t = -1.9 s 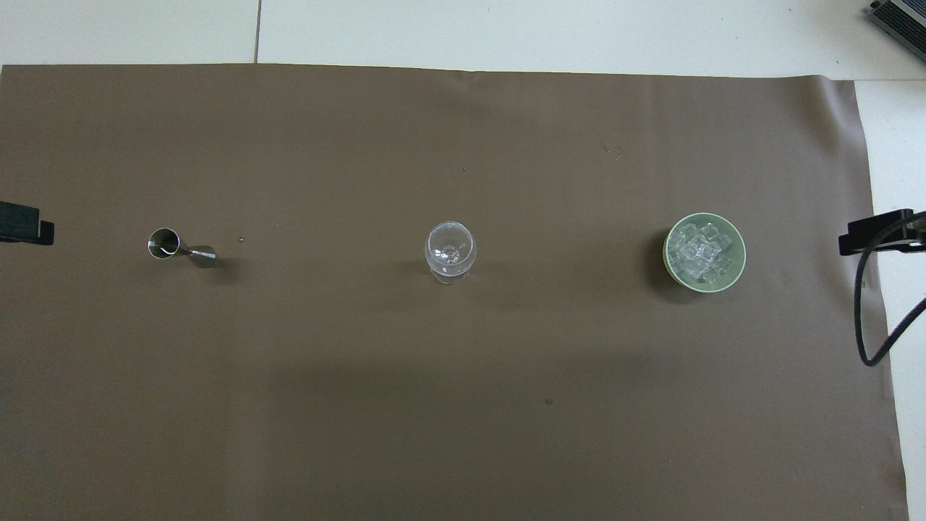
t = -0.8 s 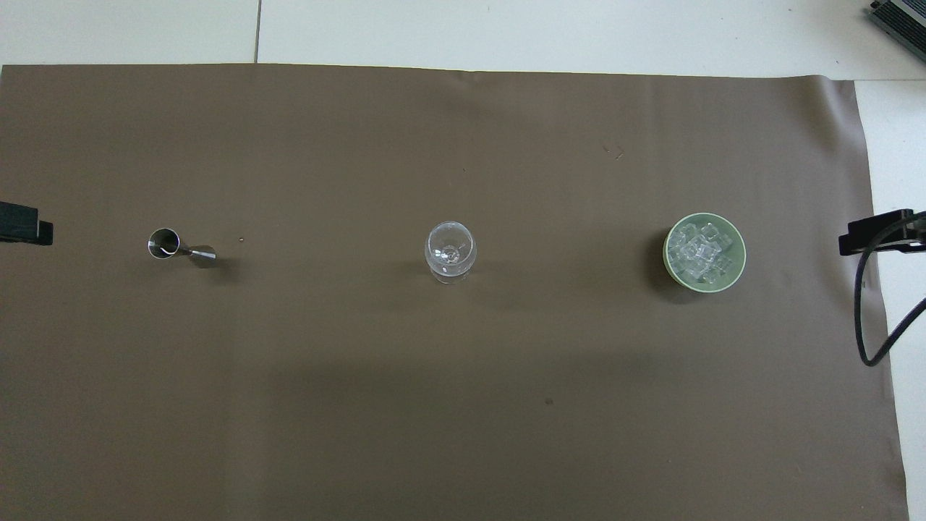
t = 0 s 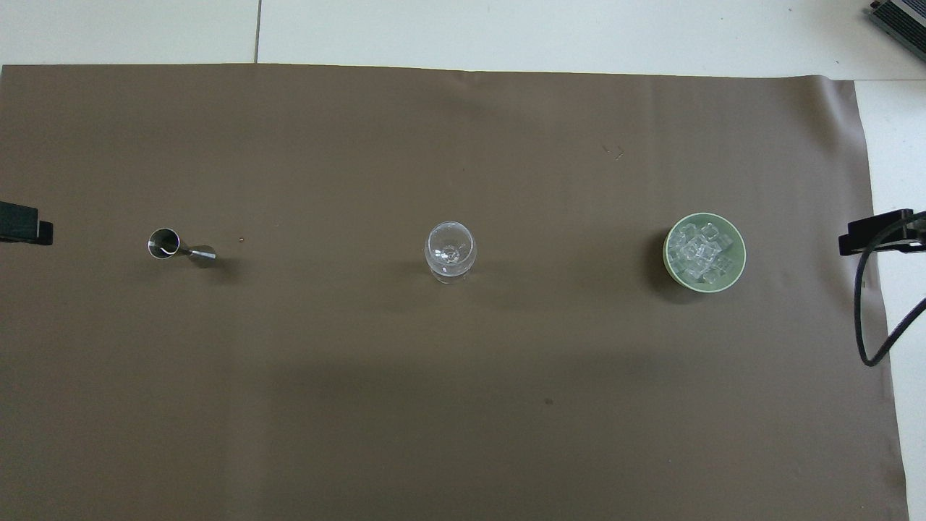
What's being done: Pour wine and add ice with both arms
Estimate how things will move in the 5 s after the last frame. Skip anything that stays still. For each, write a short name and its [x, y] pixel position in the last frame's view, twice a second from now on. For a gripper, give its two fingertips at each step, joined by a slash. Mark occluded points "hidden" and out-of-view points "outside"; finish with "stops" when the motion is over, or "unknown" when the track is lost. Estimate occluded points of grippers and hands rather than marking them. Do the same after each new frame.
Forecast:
robot's left gripper: [41, 233]/outside [54, 234]/outside [48, 215]/outside [56, 161]/outside [70, 149]/[11, 175] [86, 164]/[48, 211] [88, 186]/[72, 243] [112, 206]/[110, 263] [133, 228]/[141, 281] [140, 228]/[154, 279] [154, 228]/[169, 278]

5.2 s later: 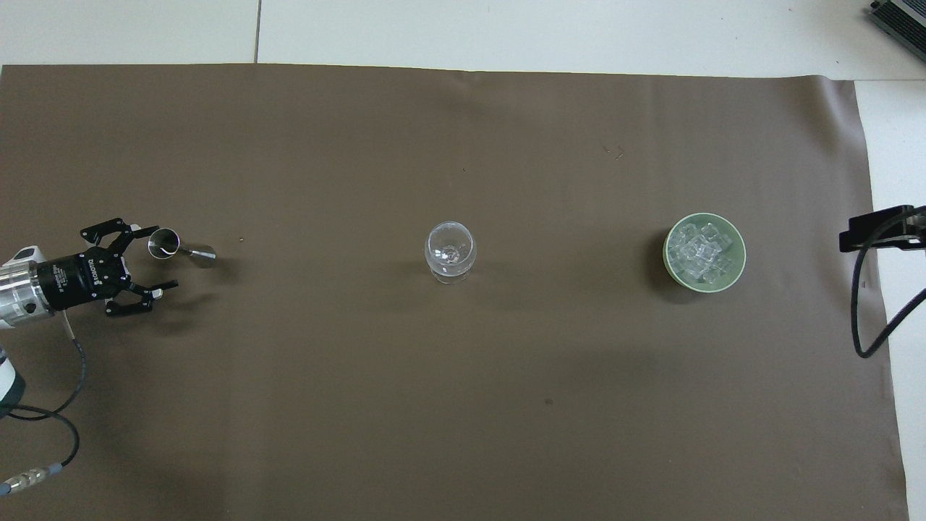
steel jigger: [181, 249] [181, 249] [181, 249] [182, 251] [178, 248] [170, 235] [172, 217] [207, 197] [270, 185] [343, 185] [372, 199]
robot's left gripper: [161, 232]/[178, 280] [169, 229]/[188, 276] [178, 233]/[196, 276] [190, 245]/[196, 258] [187, 244]/[192, 256] [176, 230]/[181, 242] [182, 209]/[187, 222] [213, 190]/[217, 204] [276, 178]/[281, 193] [339, 184]/[345, 199] [367, 193]/[373, 207]

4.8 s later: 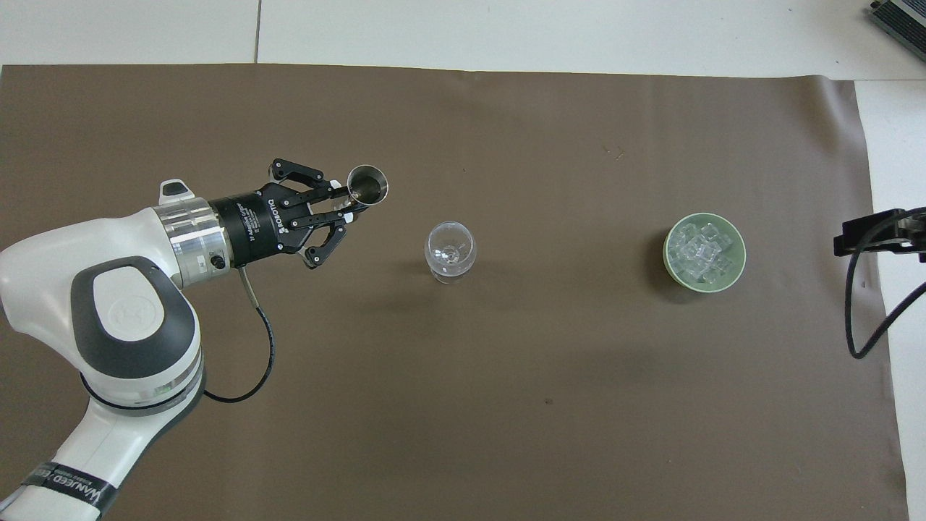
steel jigger: [360, 190] [386, 210] [398, 215] [404, 215] [408, 212] [406, 209] [405, 208] [406, 207] [409, 204] stops
robot's left gripper: [356, 187]/[362, 201] [378, 199]/[383, 214] [390, 202]/[393, 217] [399, 200]/[400, 215] [398, 193]/[397, 207] [396, 189]/[395, 203] [400, 191]/[396, 204] [404, 193]/[398, 205] [413, 193]/[404, 203] stops

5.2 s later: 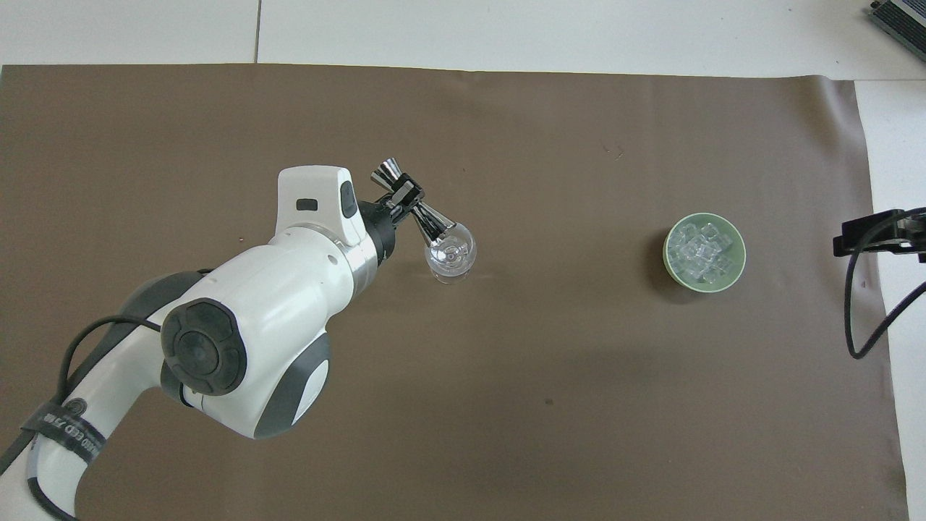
steel jigger: [412, 201] [397, 201] [326, 180] [242, 170] [184, 175] [154, 182] [138, 192] [140, 213] [151, 235] [152, 244] [148, 247]
robot's left gripper: [415, 190]/[406, 200] [388, 182]/[385, 196] [311, 165]/[312, 181] [234, 163]/[237, 178] [187, 174]/[191, 189] [158, 174]/[163, 187] [142, 184]/[147, 196] [148, 207]/[153, 219] [156, 231]/[161, 242] [159, 237]/[164, 248] [141, 225]/[158, 261]
robot's right gripper: [920, 252]/[840, 246] [920, 252]/[840, 246] [896, 249]/[819, 252] [802, 216]/[741, 236] [759, 211]/[708, 236] [737, 226]/[691, 252] [724, 239]/[692, 259] [719, 246]/[692, 261] [712, 248]/[697, 257] [722, 235]/[705, 243] [746, 239]/[725, 245]

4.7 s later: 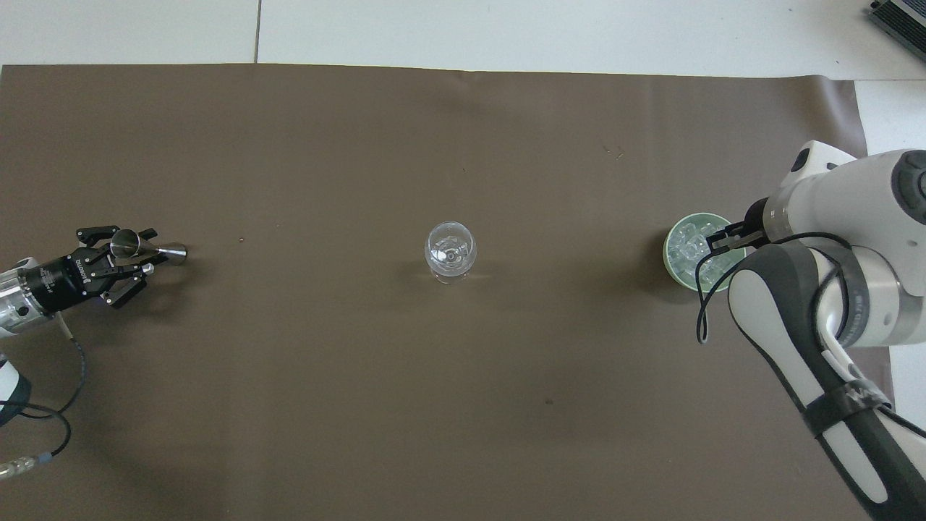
robot's left gripper: [152, 232]/[162, 254] [129, 219]/[151, 264] [118, 220]/[133, 270] [78, 200]/[85, 257] [20, 163]/[19, 228] [54, 160]/[28, 223] [54, 169]/[1, 224] [23, 187]/outside [56, 207]/outside [64, 240]/outside [56, 252]/outside
robot's right gripper: [731, 232]/[712, 239] [764, 248]/[742, 254] [752, 255]/[728, 259] [670, 269]/[646, 270] [580, 258]/[556, 256] [505, 230]/[481, 226] [461, 234]/[438, 231] [461, 223]/[439, 220] [450, 232]/[428, 230] stops

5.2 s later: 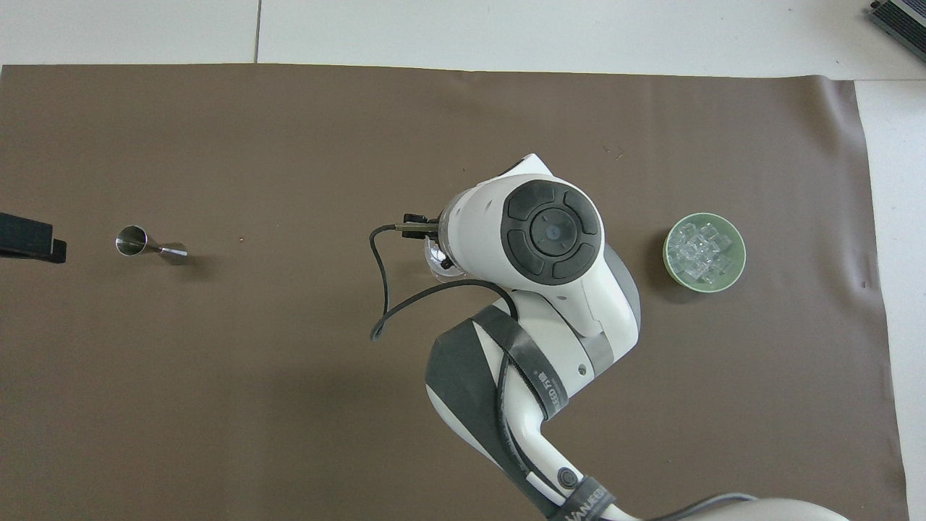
robot's left gripper: [54, 252]/outside [53, 251]/outside [15, 250]/outside outside outside [3, 261]/outside [70, 214]/outside [90, 202]/[10, 207] [96, 205]/[15, 210] [108, 211]/[27, 214] [100, 219]/[20, 224]
robot's right gripper: [456, 231]/[434, 228] [459, 231]/[431, 228] [475, 232]/[417, 225] [515, 216]/[450, 209] [631, 186]/[561, 176] [711, 194]/[636, 184] [775, 236]/[696, 222] [841, 266]/[761, 250] [858, 272]/[780, 255] [885, 270]/[806, 255] [891, 272]/[813, 256]

